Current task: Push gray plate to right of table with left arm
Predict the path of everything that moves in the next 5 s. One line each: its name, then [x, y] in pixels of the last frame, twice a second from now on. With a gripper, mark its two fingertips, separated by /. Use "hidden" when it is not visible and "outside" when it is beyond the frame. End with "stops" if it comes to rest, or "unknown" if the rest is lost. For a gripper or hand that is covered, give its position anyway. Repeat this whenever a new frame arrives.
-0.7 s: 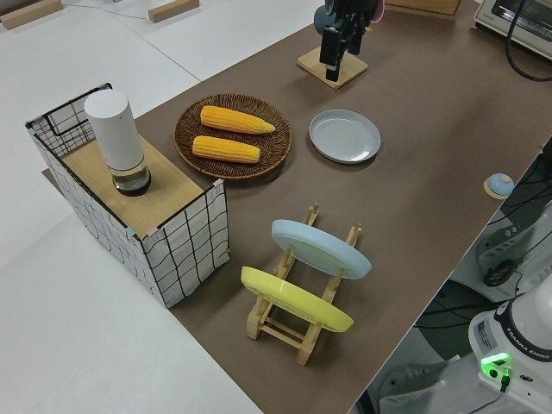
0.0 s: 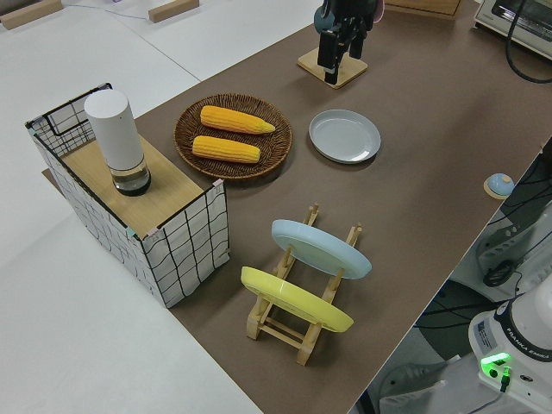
black robot gripper: [330, 83]/[355, 58] [323, 106]/[346, 81] [316, 130]/[337, 105] [313, 152]/[332, 127] [314, 162]/[330, 140] [317, 161]/[329, 146] [321, 161]/[327, 151] [322, 160]/[327, 153] [322, 160]/[326, 154] [323, 160]/[327, 154] [334, 152]/[337, 146]

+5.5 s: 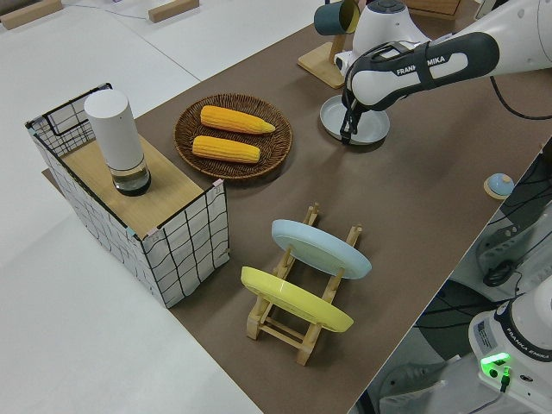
gray plate: [354, 120] [378, 110] [403, 103] [428, 98] [447, 94] stops
black robot gripper: [345, 143]/[348, 138] [370, 132]/[373, 128] [397, 125]/[400, 120] [425, 119]/[428, 114] [447, 113]/[451, 107] [452, 105]/[458, 98] [456, 98]/[466, 89] [451, 76]/[462, 64] [426, 53]/[440, 36] [389, 50]/[412, 31] [362, 48]/[391, 28]

